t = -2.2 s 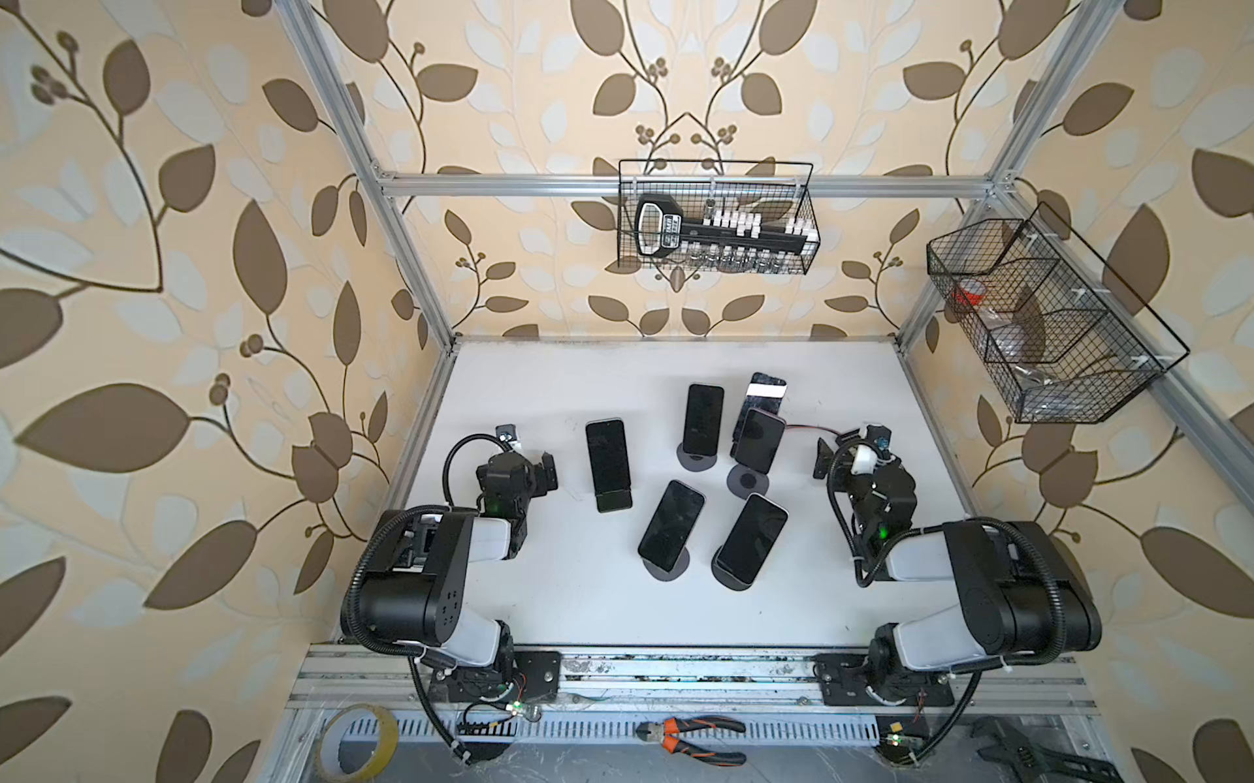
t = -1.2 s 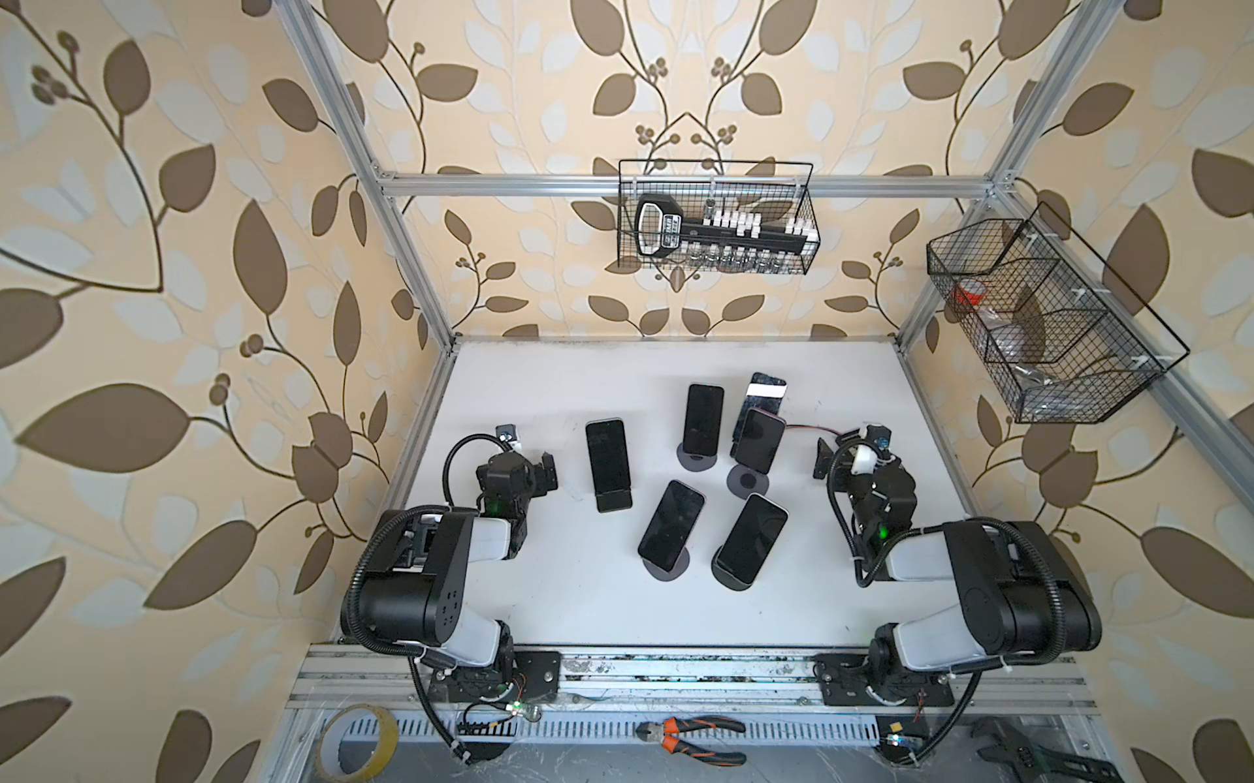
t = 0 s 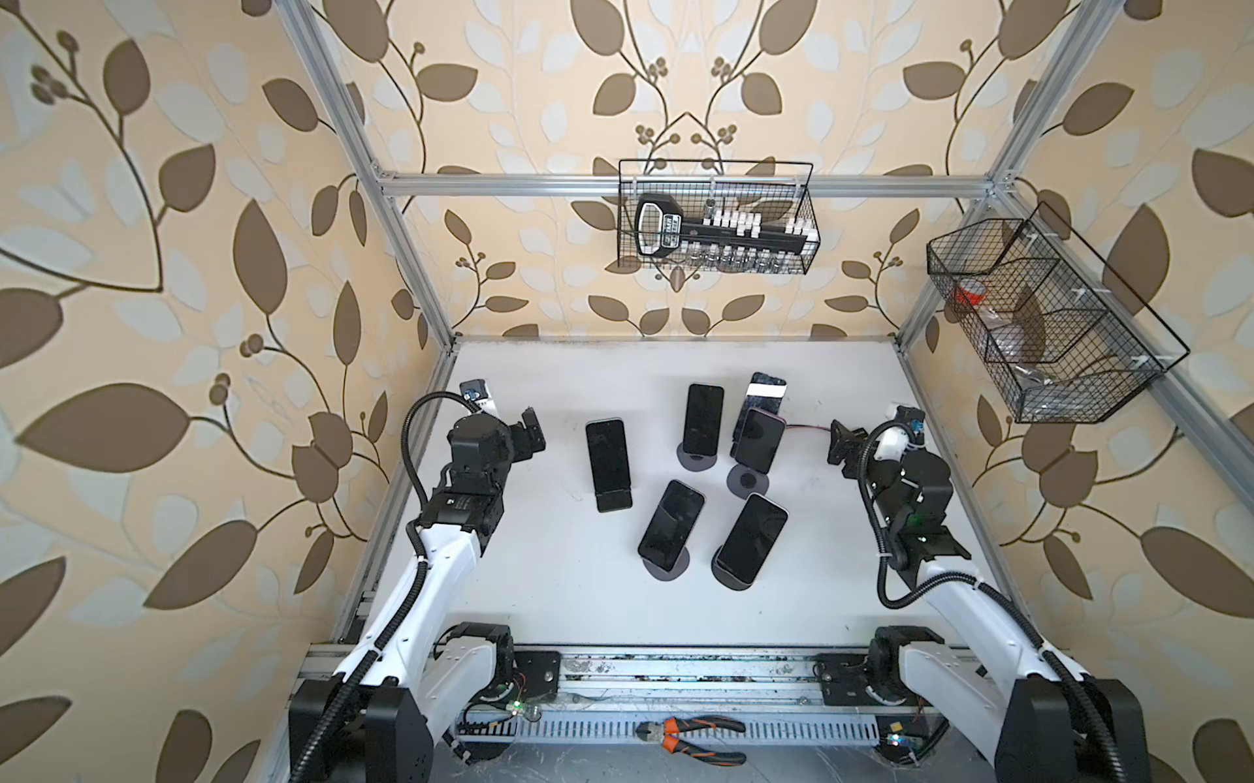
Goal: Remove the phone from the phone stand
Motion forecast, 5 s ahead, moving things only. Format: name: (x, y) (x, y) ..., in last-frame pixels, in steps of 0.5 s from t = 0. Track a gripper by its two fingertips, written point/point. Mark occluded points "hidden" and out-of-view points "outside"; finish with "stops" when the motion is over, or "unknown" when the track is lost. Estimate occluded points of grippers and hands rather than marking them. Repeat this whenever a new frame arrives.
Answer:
robot's left gripper: (480, 424)/(531, 412) (512, 415)/(563, 406) (535, 432)/(588, 425) (545, 435)/(599, 429) (551, 442)/(606, 435) (557, 448)/(610, 441) (571, 454)/(622, 450) stops
robot's right gripper: (834, 423)/(882, 429) (829, 401)/(869, 409) (814, 398)/(849, 403) (749, 411)/(783, 408) (723, 423)/(755, 415) (714, 427)/(745, 419) (708, 429)/(738, 420) stops

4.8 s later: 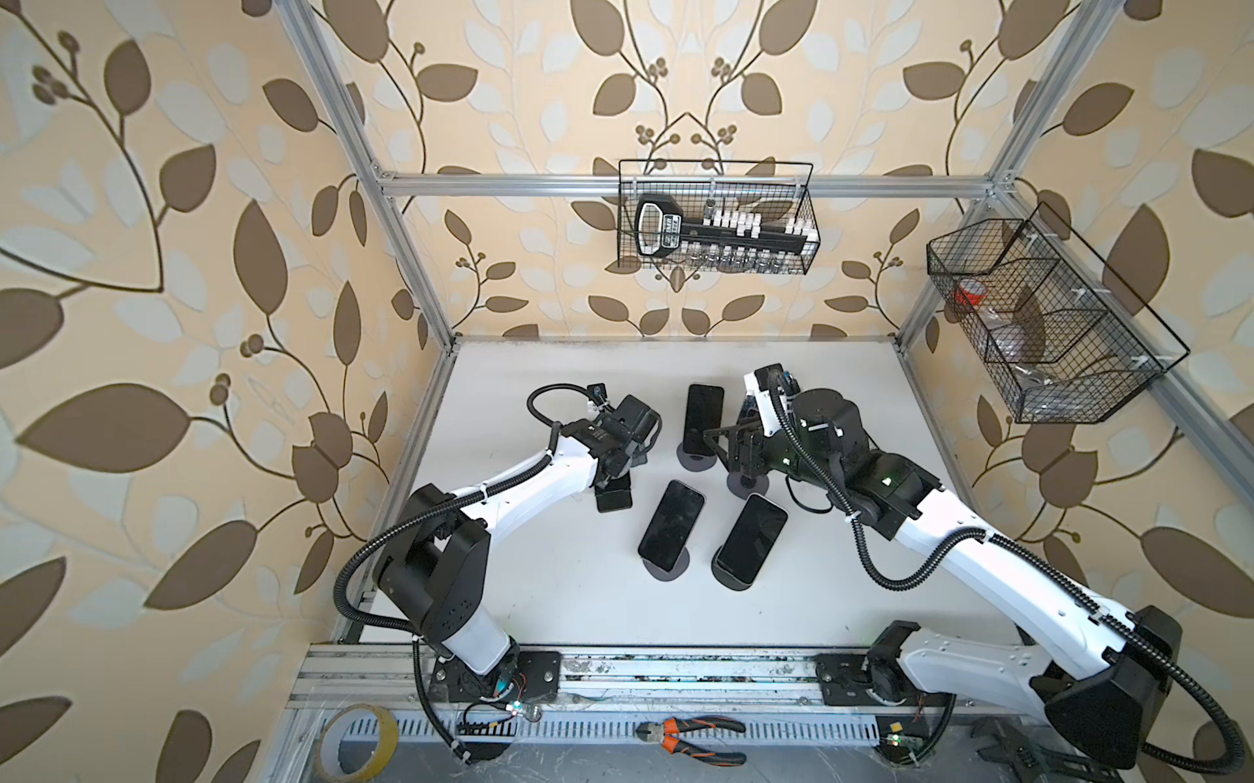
black smartphone: (607, 456) (607, 456) (607, 456) (607, 456) (607, 456) (607, 456) (607, 456) (607, 452) (607, 446) (603, 433) (590, 407)
robot's left gripper: (578, 451)/(626, 443) (580, 453)/(625, 445) (582, 453)/(624, 445) (584, 452)/(623, 445) (586, 452)/(623, 445) (586, 452)/(622, 445) (585, 451)/(621, 444) (584, 447)/(621, 440) (582, 445)/(619, 439) (582, 434)/(621, 429) (565, 400)/(605, 396)
robot's right gripper: (705, 435)/(738, 425) (705, 436)/(738, 426) (706, 436)/(739, 425) (709, 437)/(742, 426) (709, 439)/(742, 428) (708, 439)/(741, 429) (709, 438)/(741, 429) (709, 438)/(741, 429) (706, 433)/(738, 425) (695, 429)/(726, 420) (667, 411)/(696, 401)

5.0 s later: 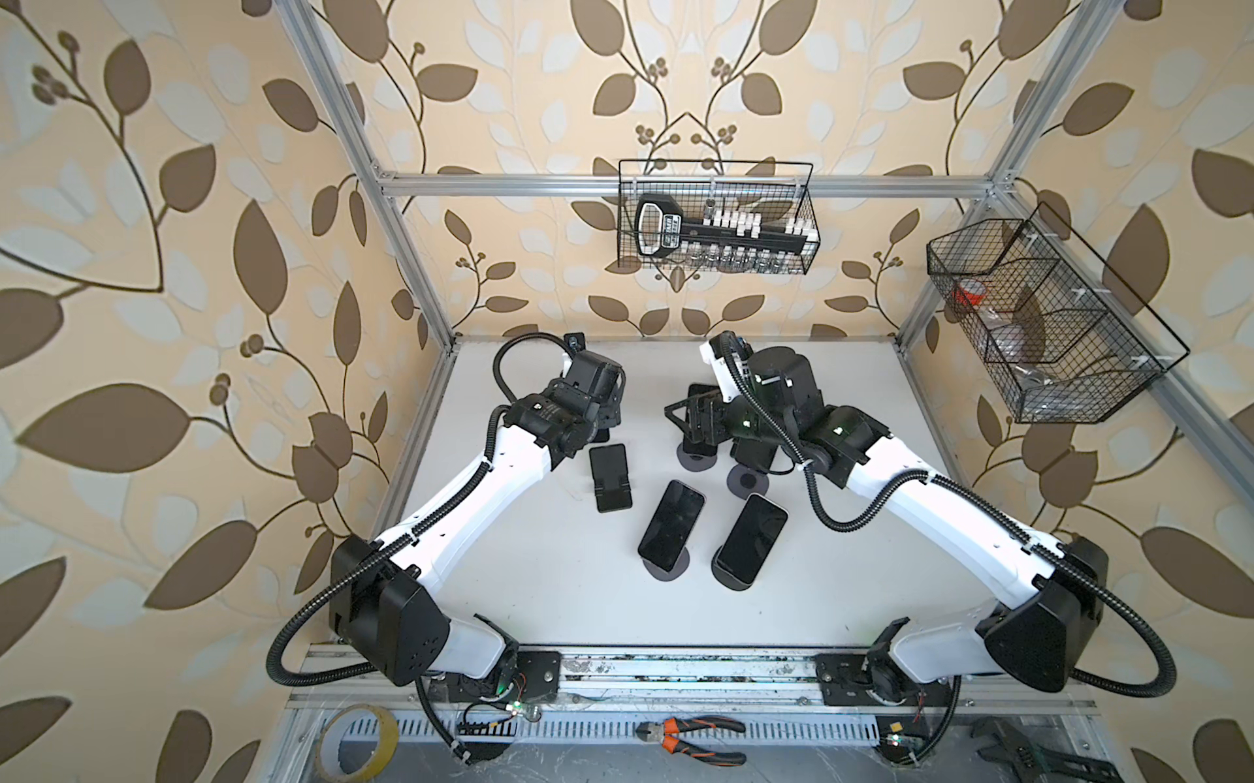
black smartphone: (590, 407) (564, 393) (549, 397) (537, 397) (533, 396) (528, 403) (529, 411) (529, 418) stops
robot's left gripper: (565, 400)/(605, 396) (539, 383)/(577, 377) (527, 387)/(563, 384) (523, 390)/(556, 389) (520, 383)/(552, 384) (515, 396)/(547, 398) (515, 401)/(547, 402) (516, 414)/(547, 415) stops
robot's right gripper: (667, 411)/(696, 401) (633, 395)/(661, 386) (600, 412)/(625, 402) (588, 416)/(612, 408) (588, 417)/(612, 409) (591, 425)/(614, 417) (591, 427)/(614, 419) (591, 431)/(614, 424) (593, 437)/(616, 428) stops

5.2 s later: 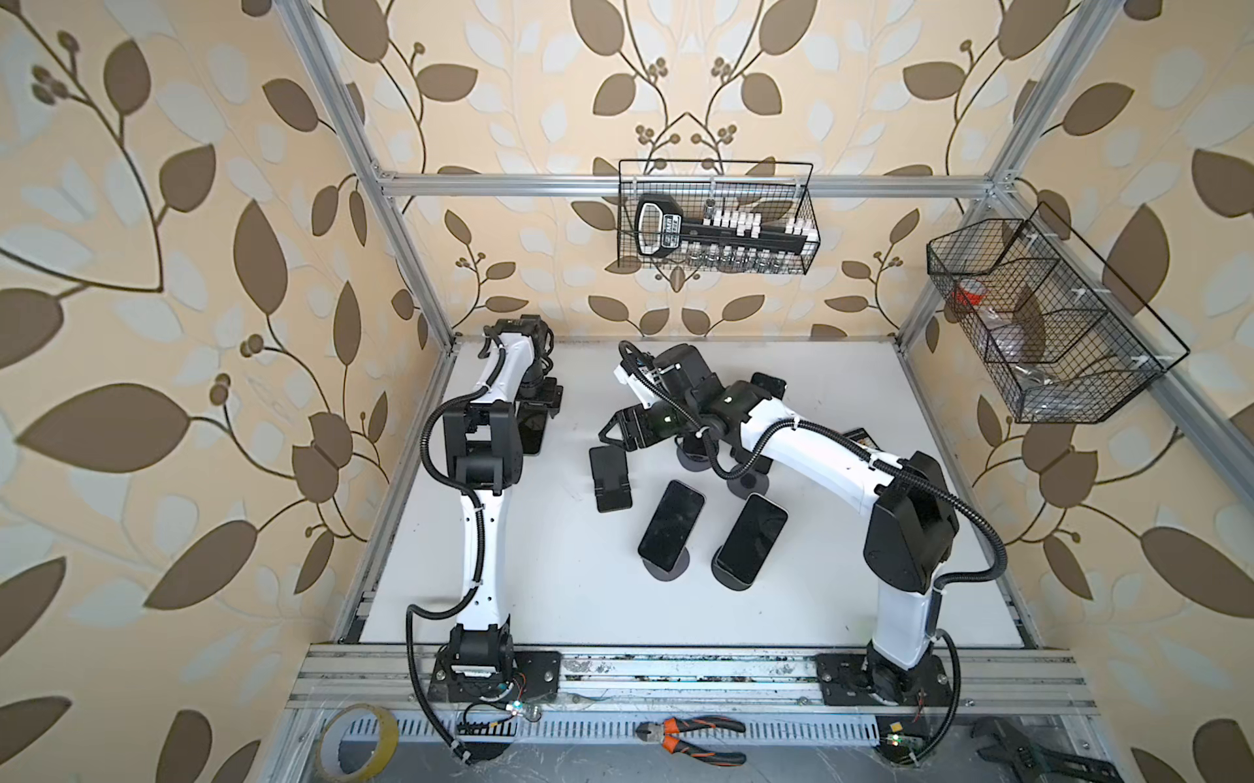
robot's left gripper: (517, 414)/(553, 416) (521, 396)/(559, 398) (553, 383)/(592, 390) (576, 384)/(618, 396) (606, 393)/(648, 407) (622, 408)/(664, 423) (619, 438)/(659, 459) (637, 482)/(672, 512) (638, 504)/(672, 537) (640, 511)/(676, 541) (642, 506)/(684, 539)
robot's right gripper: (601, 436)/(625, 427) (608, 421)/(633, 412) (614, 428)/(641, 418) (631, 461)/(656, 453) (636, 460)/(661, 453) (662, 464)/(689, 457) (677, 476)/(704, 467) (691, 500)/(721, 490) (705, 522)/(736, 509) stops

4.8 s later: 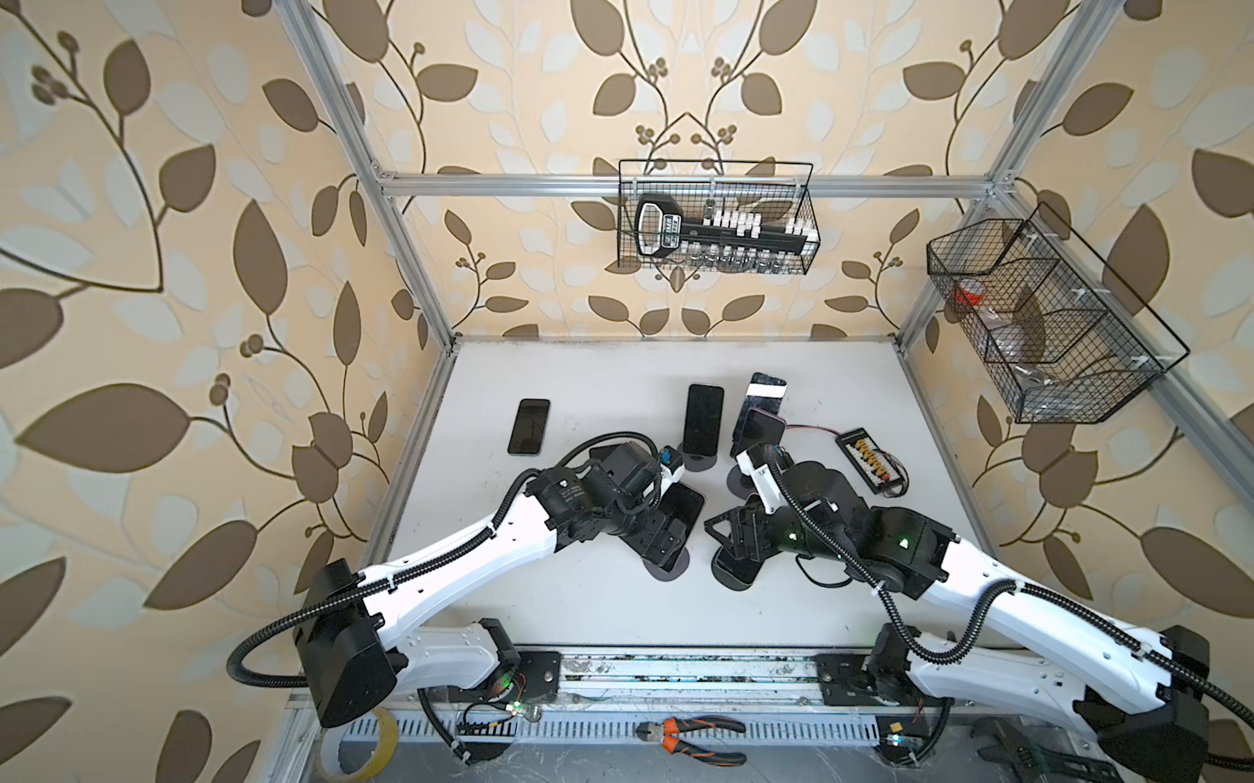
robot's right gripper: (706, 526)/(738, 516) (707, 525)/(739, 515) (711, 526)/(745, 516) (731, 519)/(766, 512) (737, 519)/(772, 515) stops

